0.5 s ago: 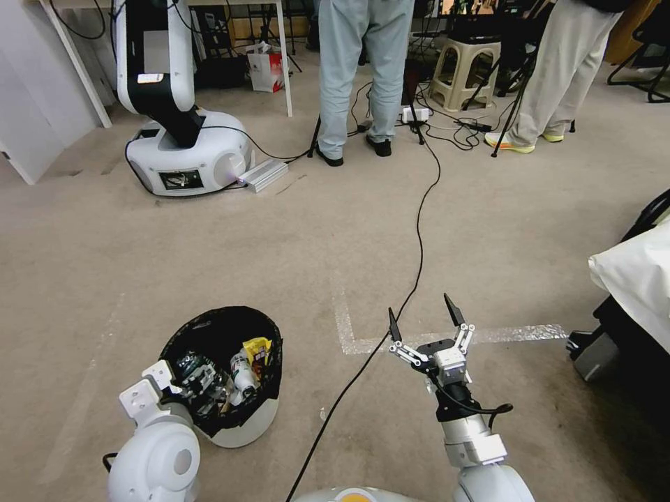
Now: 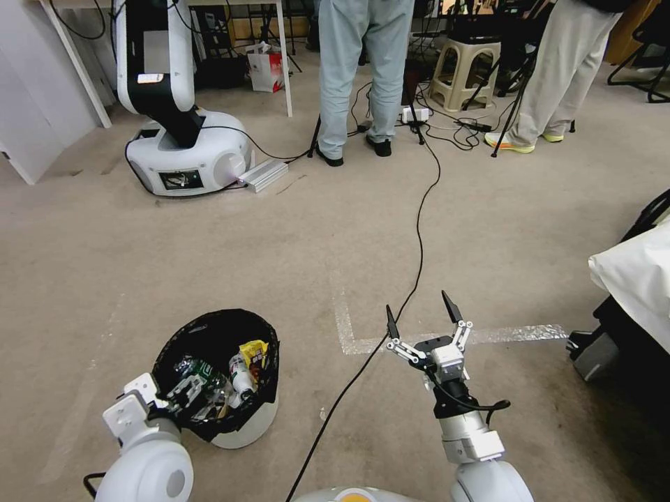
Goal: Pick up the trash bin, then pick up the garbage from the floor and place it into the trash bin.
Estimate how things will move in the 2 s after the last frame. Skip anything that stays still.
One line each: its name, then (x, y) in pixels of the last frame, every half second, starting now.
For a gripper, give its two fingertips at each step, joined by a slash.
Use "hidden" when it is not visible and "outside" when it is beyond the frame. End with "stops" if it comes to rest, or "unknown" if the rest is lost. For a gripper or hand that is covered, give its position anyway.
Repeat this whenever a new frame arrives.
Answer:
robot's left gripper: (138, 407)/(189, 373) (145, 380)/(203, 355) (231, 328)/(287, 337) (220, 324)/(276, 330) (218, 324)/(275, 329)

